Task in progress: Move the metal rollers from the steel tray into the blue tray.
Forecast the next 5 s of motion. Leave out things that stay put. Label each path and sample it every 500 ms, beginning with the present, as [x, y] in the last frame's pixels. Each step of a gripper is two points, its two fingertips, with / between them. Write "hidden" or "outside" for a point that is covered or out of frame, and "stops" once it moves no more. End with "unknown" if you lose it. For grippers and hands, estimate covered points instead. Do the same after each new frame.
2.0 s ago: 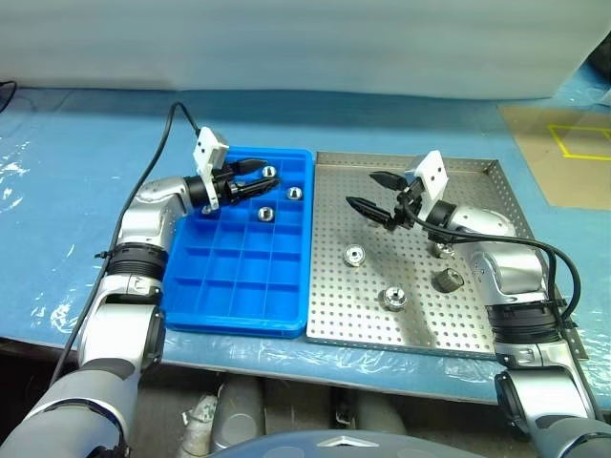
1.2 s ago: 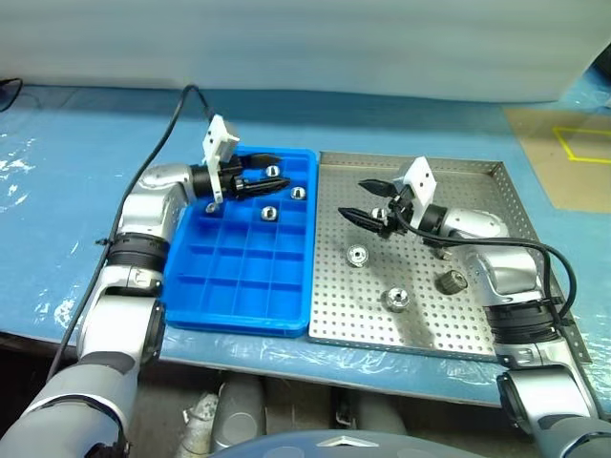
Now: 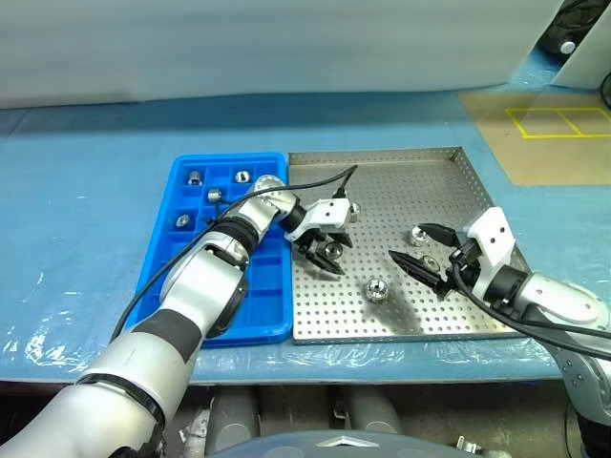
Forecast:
metal roller: [333, 252] [333, 252] [333, 249] [329, 175] [232, 168] [182, 235] [202, 246] [210, 253] [190, 266] [169, 279] [156, 290]
metal roller: [377, 290] [377, 290] [375, 290] [373, 290] [391, 298] [409, 304] [410, 305] [406, 302] [388, 294] [369, 287] [360, 284]
metal roller: [351, 213] [351, 213] [349, 212] [347, 212] [360, 214] hidden hidden hidden hidden [338, 210] [328, 209]
metal roller: [427, 267] [427, 267] [425, 265] [422, 265] [434, 273] hidden hidden hidden hidden [412, 260] [403, 256]
metal roller: [419, 236] [419, 236] [417, 235] [415, 235] hidden hidden hidden hidden hidden [405, 231] [394, 227]
left gripper: [352, 246]/[346, 274] [344, 251]/[338, 270] [342, 248]/[341, 263] [344, 165]/[345, 183] [242, 161]/[248, 177] [192, 227]/[199, 242] [207, 224]/[216, 240] [219, 183]/[232, 207] [295, 218]/[298, 246] [370, 253]/[364, 285] [379, 272]/[370, 302]
right gripper: [417, 225]/[388, 251] [422, 222]/[390, 246] [420, 219]/[389, 244] [392, 200]/[365, 227] [327, 187]/[311, 221] [282, 191]/[275, 228] [284, 195]/[278, 232] [305, 198]/[295, 233] [368, 216]/[347, 245] [432, 234]/[399, 257] [451, 237]/[413, 257]

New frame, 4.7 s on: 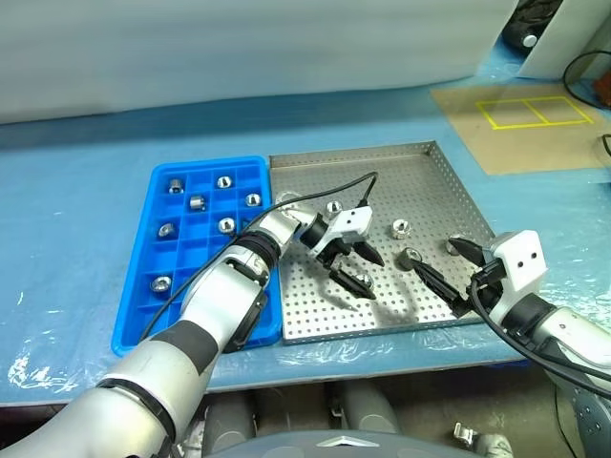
metal roller: [161, 284] [152, 293] [148, 297] [147, 298] hidden [215, 255] [210, 256] [206, 258] [201, 261] [183, 272] [172, 279]
metal roller: [363, 284] [357, 284] [350, 257] [342, 214] [294, 200] [238, 203] [235, 215] [238, 229] [235, 240] [218, 246] [207, 251]
metal roller: [334, 210] [324, 209] [319, 209] [319, 209] hidden hidden hidden hidden [377, 218] [357, 212] [345, 209]
metal roller: [409, 259] [399, 254] [395, 253] [395, 253] hidden hidden hidden hidden [449, 282] [432, 270] [421, 262]
metal roller: [401, 229] [390, 226] [386, 224] [386, 223] hidden hidden hidden hidden hidden hidden [414, 232]
left gripper: [385, 265]/[376, 298] [374, 276]/[367, 305] [366, 254]/[361, 278] [359, 210]/[358, 228] [307, 194]/[311, 210] [248, 195]/[257, 208] [249, 189]/[259, 203] [259, 173]/[271, 192] [294, 163]/[301, 184] [332, 188]/[341, 199] [354, 204]/[363, 212]
right gripper: [448, 239]/[411, 260] [454, 236]/[415, 255] [440, 229]/[404, 249] [413, 218]/[382, 241] [368, 205]/[346, 231] [318, 199]/[308, 230] [317, 201]/[305, 232] [327, 205]/[313, 235] [358, 203]/[337, 230] [400, 215]/[371, 238] [425, 222]/[392, 242]

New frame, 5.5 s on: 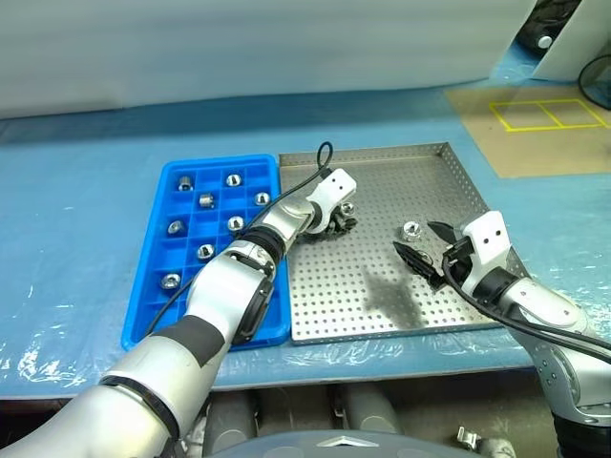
metal roller: [171, 281] [166, 284] [168, 282] [187, 271] [206, 259] [202, 259] stops
metal roller: [205, 252] hidden hidden [221, 245] [242, 237] [237, 237] [233, 239] [233, 239] [232, 239] [235, 238] [231, 240]
metal roller: [347, 211] [340, 201] [313, 173] [248, 169] [205, 237] [221, 274] [217, 283] [217, 291] [219, 301] stops
metal roller: [419, 260] [416, 258] [418, 261] [435, 273] hidden [448, 284] stops
left gripper: [349, 207]/[358, 222] [345, 197]/[351, 211] [319, 169]/[325, 182] [255, 163]/[260, 179] [214, 231]/[216, 249] [229, 267]/[230, 286] [225, 276]/[225, 296] [223, 279]/[222, 301] [223, 282]/[222, 306] [249, 229]/[250, 253] [305, 183]/[308, 207]
right gripper: [427, 222]/[392, 241] [420, 219]/[387, 239] [399, 208]/[370, 230] [360, 196]/[338, 221] [328, 194]/[313, 223] [324, 206]/[312, 237] [325, 228]/[318, 261] [326, 232]/[320, 266] [327, 231]/[320, 265] [339, 231]/[329, 264] [387, 232]/[367, 258]

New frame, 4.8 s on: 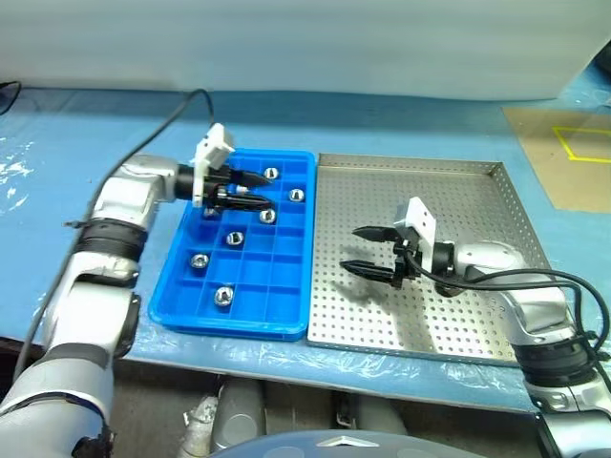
metal roller: [200, 261] hidden hidden hidden hidden [187, 270] [194, 265] hidden hidden hidden hidden
metal roller: [235, 239] [226, 241] hidden hidden [213, 248] [222, 244] [229, 241] hidden hidden hidden hidden
metal roller: [223, 297] [218, 299] hidden hidden [206, 308] [214, 303] [220, 300] hidden [215, 302] hidden hidden
metal roller: [450, 285] [437, 274] [423, 265] [423, 264] [411, 252] [380, 240] [376, 236] [377, 227] [377, 215] [370, 219] [360, 215]
metal roller: hidden [431, 242] [416, 235] [415, 236] [403, 236] [369, 225] [364, 221] [365, 211] [365, 198] [358, 202] [348, 199]
left gripper: [272, 181]/[276, 204] [344, 191]/[347, 215] [367, 214]/[368, 239] [351, 201]/[355, 225] [309, 156]/[318, 178] [285, 149]/[292, 171] [324, 183]/[329, 210] [349, 176]/[356, 205] [347, 187]/[349, 218] [353, 181]/[355, 213] [355, 176]/[352, 212]
right gripper: [351, 232]/[339, 263] [429, 236]/[401, 255] [453, 252]/[420, 267] [434, 256]/[406, 271] [413, 245]/[395, 259] [380, 231]/[367, 248] [377, 228]/[363, 244] [378, 219]/[363, 235] [378, 208]/[362, 222] [371, 211]/[355, 225] [361, 208]/[345, 223]

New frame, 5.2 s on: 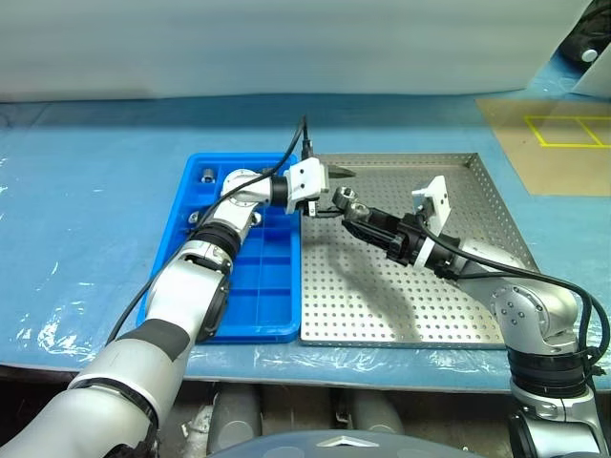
metal roller: hidden hidden hidden hidden [185, 270] [183, 272] [180, 274] hidden [194, 264] [203, 259] [209, 255]
metal roller: hidden hidden hidden hidden hidden hidden [216, 247] hidden [231, 241] [238, 237] [245, 235]
metal roller: hidden hidden hidden hidden hidden hidden hidden [209, 306] [220, 299] [227, 294] [232, 290]
metal roller: [356, 213] [355, 213] [363, 205] [369, 223] [389, 232] [400, 231] [395, 225] [363, 215] [307, 223] [284, 233] [264, 246]
metal roller: [344, 198] [343, 198] [349, 190] [347, 182] [352, 207] [350, 228] [343, 228] [343, 227] hidden hidden hidden
left gripper: [356, 174]/[350, 212] [356, 186]/[349, 210] [362, 183]/[357, 205] [358, 177]/[362, 196] [359, 201]/[365, 219] [359, 223]/[365, 240] [352, 183]/[360, 204] [295, 135]/[303, 159] [215, 182]/[222, 204] [212, 207]/[222, 230] [209, 229]/[221, 253]
right gripper: [357, 206]/[341, 222] [356, 206]/[340, 221] [364, 198]/[348, 214] [366, 215]/[357, 232] [386, 224]/[376, 241] [398, 223]/[385, 239] [393, 217]/[380, 233] [361, 207]/[349, 225] [304, 214]/[298, 234] [279, 225]/[276, 246] [259, 234]/[257, 257]

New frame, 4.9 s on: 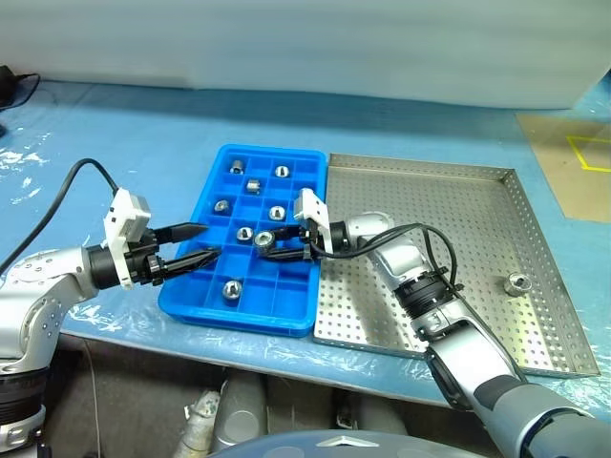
metal roller: [209, 255] [210, 255] [208, 256] [187, 267] [182, 269] [184, 267] [189, 264] [196, 261] [202, 258] stops
metal roller: [244, 235] [245, 235] [243, 234] [222, 241] [216, 243] hidden hidden hidden [238, 236] stops
metal roller: [232, 290] [233, 290] [229, 295] [212, 303] [208, 305] [210, 303] [214, 301] [219, 299] [224, 296] stops
metal roller: [264, 241] [264, 266] [265, 271] [242, 273] [239, 275] [242, 274] [246, 272] [251, 271] [256, 269] stops
metal roller: hidden hidden hidden [349, 228] [344, 226] [347, 226] [327, 224] [306, 221] [284, 219] [291, 231] [291, 244]
left gripper: [209, 227]/[221, 251] [207, 236]/[219, 260] [240, 207]/[249, 233] [280, 206]/[284, 231] [277, 212]/[280, 236] [270, 215]/[274, 239] [253, 215]/[259, 238] [232, 215]/[240, 238] [210, 215]/[221, 238] [210, 208]/[222, 232] [222, 191]/[234, 215]
right gripper: [260, 234]/[258, 255] [255, 233]/[252, 266] [304, 212]/[293, 243] [375, 208]/[352, 228] [364, 211]/[339, 229] [344, 216]/[326, 230] [326, 216]/[313, 228] [304, 213]/[295, 227] [283, 211]/[276, 225] [291, 219]/[285, 235] [300, 215]/[293, 234]

